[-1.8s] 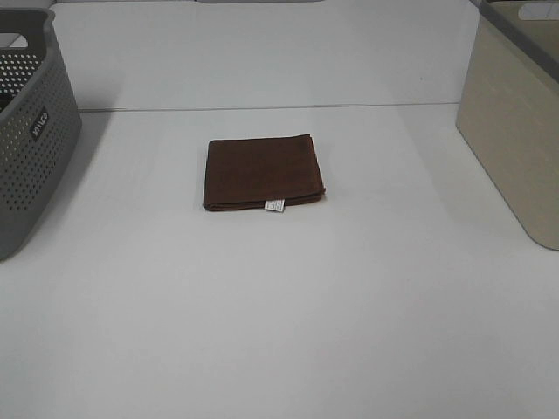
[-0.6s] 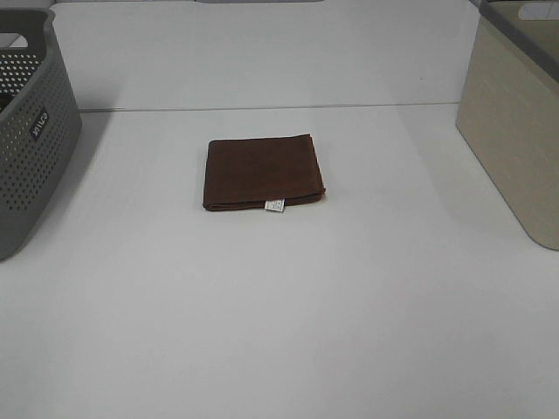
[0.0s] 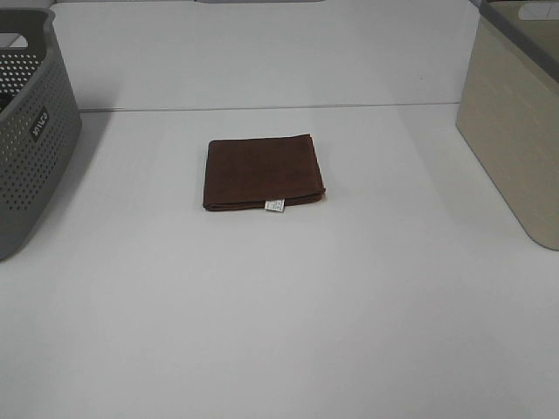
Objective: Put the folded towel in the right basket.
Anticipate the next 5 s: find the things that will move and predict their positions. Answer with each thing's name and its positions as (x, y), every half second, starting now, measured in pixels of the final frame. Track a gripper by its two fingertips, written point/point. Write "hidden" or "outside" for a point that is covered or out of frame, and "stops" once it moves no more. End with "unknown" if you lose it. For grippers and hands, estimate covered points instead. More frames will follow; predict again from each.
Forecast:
black robot gripper: outside outside outside outside outside outside outside outside outside (343, 78)/(388, 82) (318, 130)/(357, 142)

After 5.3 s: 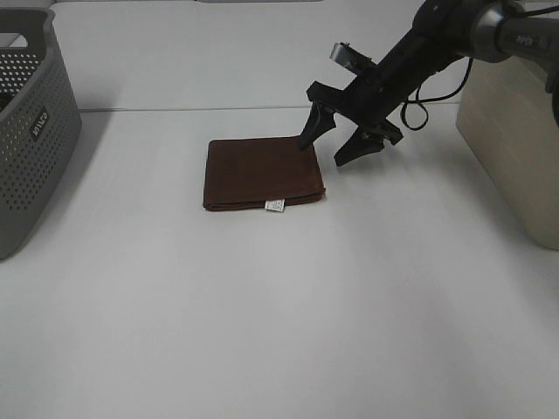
folded brown towel: (263, 172) (277, 146) (291, 120) (310, 87) (385, 35) (478, 15) hidden hidden hidden hidden hidden
black robot gripper: (301, 148)/(338, 165) (301, 122)/(326, 134) (301, 95)/(315, 103) (305, 62)/(308, 66) outside outside outside outside outside outside outside

